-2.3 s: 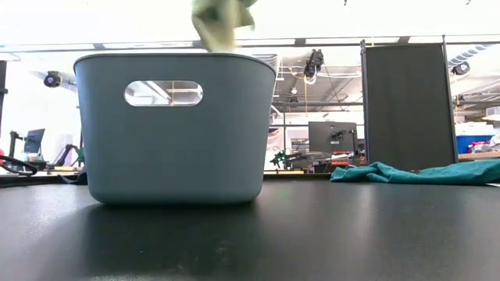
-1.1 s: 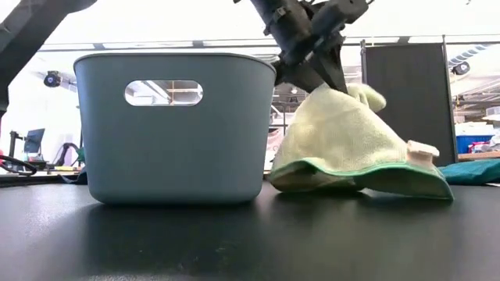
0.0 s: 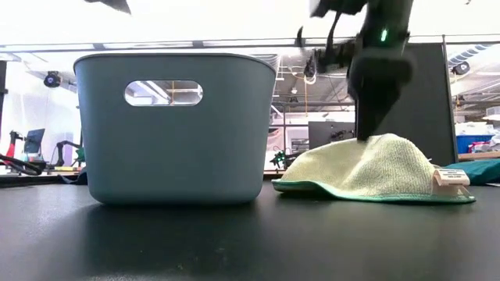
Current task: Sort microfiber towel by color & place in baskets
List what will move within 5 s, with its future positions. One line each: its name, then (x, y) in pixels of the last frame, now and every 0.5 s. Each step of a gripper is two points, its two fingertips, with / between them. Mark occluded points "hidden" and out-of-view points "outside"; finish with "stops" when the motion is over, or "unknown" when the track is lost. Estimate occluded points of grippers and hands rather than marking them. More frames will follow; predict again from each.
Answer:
light green towel: (372, 172) (380, 173) hidden hidden hidden hidden hidden (498, 59) hidden (492, 29) (488, 39)
left gripper: (117, 0)/(131, 15) (63, 11)/(107, 18) outside outside outside outside (63, 28)/(113, 19) (65, 32)/(114, 24) (72, 25)/(119, 10) (76, 22)/(123, 4) (75, 25)/(122, 7)
right gripper: (359, 142)/(365, 140) (365, 174)/(370, 173) outside outside outside outside outside outside outside outside outside

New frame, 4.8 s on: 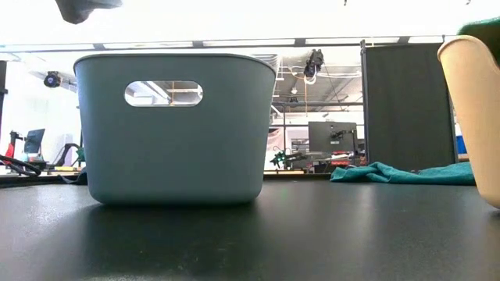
teal towel: (420, 173) (420, 173) (420, 173) (420, 173) (420, 173) (388, 170) (308, 160) (251, 155) (229, 157) (224, 161) (223, 166)
beige basket: (486, 121) (490, 124) (494, 127) stops
left gripper: (76, 23)/(123, 5) (74, 27)/(121, 10) (72, 30)/(120, 16) (70, 34)/(118, 21) (97, 49)/(120, 26) (123, 57)/(129, 30) (143, 55)/(150, 32) (161, 70)/(172, 52) (175, 109)/(197, 98) (180, 130)/(202, 123) (182, 146)/(204, 141)
right gripper: outside outside outside (431, 26)/(444, 41) (402, 107)/(422, 114) (355, 154)/(376, 155) (288, 129)/(299, 132) (239, 109)/(244, 113) (217, 95)/(222, 99) (231, 79)/(239, 87) (255, 63)/(266, 75)

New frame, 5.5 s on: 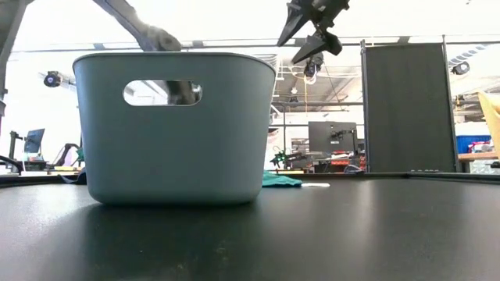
teal towel: (223, 170) (205, 137) (186, 103) (172, 76) hidden hidden hidden hidden hidden hidden hidden
grey-blue basket: (174, 127) (174, 127) (174, 127) (174, 127) (176, 127) (220, 131) (246, 134) stops
left gripper: (184, 162)/(205, 160) (179, 117)/(195, 114) (174, 72)/(186, 68) (178, 54)/(186, 50) (219, 144)/(227, 143) (242, 154)/(250, 153) (249, 147)/(265, 144) (207, 92)/(226, 91) (161, 41)/(166, 41) outside outside
right gripper: (278, 46)/(293, 63) (292, 33)/(317, 42) (306, 19)/(342, 21) (317, 9)/(361, 4) outside outside outside outside outside outside outside

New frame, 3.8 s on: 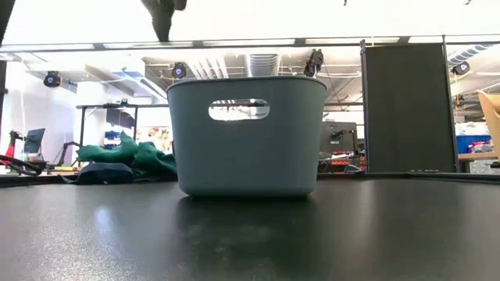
purple towel: hidden hidden hidden hidden (162, 9) (238, 62) hidden hidden hidden hidden hidden
left gripper: (161, 41)/(166, 41) outside outside outside outside (227, 37)/(236, 35) (247, 147)/(255, 145) (240, 129)/(258, 125) (197, 99)/(216, 97) (136, 136)/(154, 140) (140, 144)/(152, 144)

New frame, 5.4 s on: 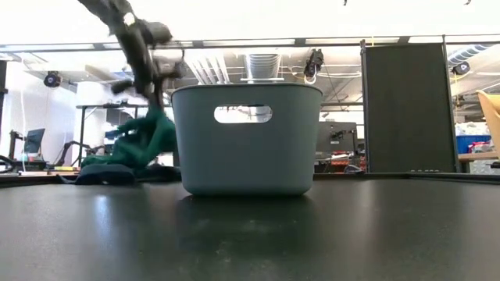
dark green towel: (141, 144) (223, 51) (204, 52) (214, 66) (256, 51) (241, 94) (243, 114) (243, 119) stops
navy blue towel: (125, 173) (125, 173) (125, 173) (125, 173) (125, 173) (125, 173) (125, 173) (125, 173) (125, 173) (125, 174) (140, 154)
left gripper: (156, 116)/(162, 115) outside outside (219, 62)/(227, 60) outside (260, 76)/(268, 72) (240, 111)/(265, 107) (184, 94)/(203, 94) (151, 119)/(170, 120) (127, 158)/(147, 159) (136, 139)/(151, 139)

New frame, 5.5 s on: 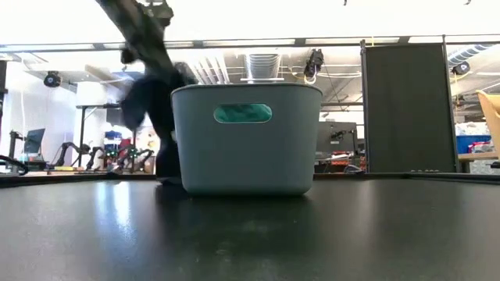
navy blue towel: (166, 121) (147, 86) (257, 60) (241, 107) (244, 116) (235, 116) (224, 122) (217, 126) (209, 125) (211, 118) (228, 111)
left gripper: (167, 82)/(173, 80) (154, 6)/(161, 3) (233, 25)/(240, 22) (240, 112)/(249, 110) (247, 134)/(261, 131) (261, 87)/(279, 76) (265, 115)/(282, 106) (221, 115)/(236, 112) (177, 104)/(187, 103) (193, 117)/(202, 114) (239, 98)/(248, 95)

